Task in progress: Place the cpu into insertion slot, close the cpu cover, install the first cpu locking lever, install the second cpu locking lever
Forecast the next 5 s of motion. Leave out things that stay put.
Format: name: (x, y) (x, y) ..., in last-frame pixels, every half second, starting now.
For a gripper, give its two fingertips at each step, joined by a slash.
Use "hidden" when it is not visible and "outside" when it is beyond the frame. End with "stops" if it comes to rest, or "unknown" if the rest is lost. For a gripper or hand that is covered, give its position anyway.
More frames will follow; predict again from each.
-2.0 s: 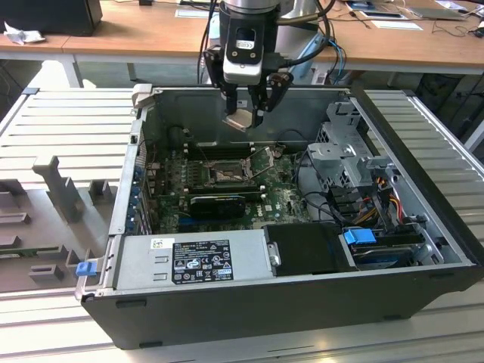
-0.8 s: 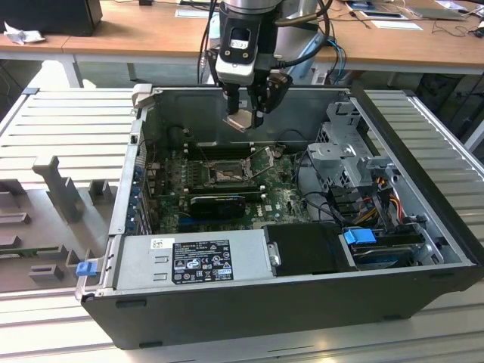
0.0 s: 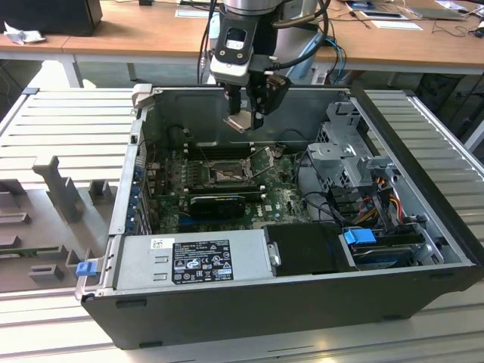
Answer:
square silver CPU chip: (240, 121) (241, 121) (241, 122) (241, 122) (241, 122) (242, 124) (242, 125) (242, 127) (242, 129) stops
gripper: (255, 129)/(236, 116) (255, 129)/(237, 116) (255, 130)/(238, 116) (255, 130)/(238, 117) (255, 131)/(239, 117) (254, 133)/(240, 119) (254, 134)/(241, 119) (254, 137)/(241, 122) (254, 139)/(241, 124) stops

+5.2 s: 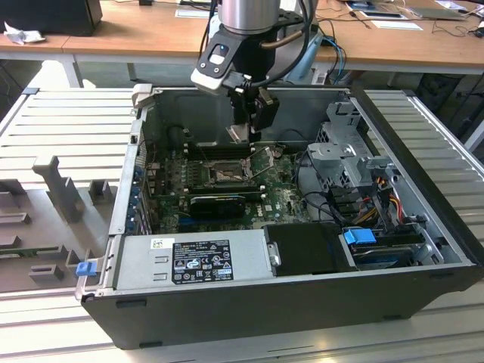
square silver CPU chip: (242, 132) (242, 134) (242, 135) (242, 136) (242, 138) (242, 140) (242, 141) stops
gripper: (253, 142)/(241, 127) (253, 144)/(241, 128) (253, 145)/(241, 130) (252, 146)/(241, 130) (252, 147)/(242, 131) (252, 148)/(242, 133) (251, 150)/(243, 134) stops

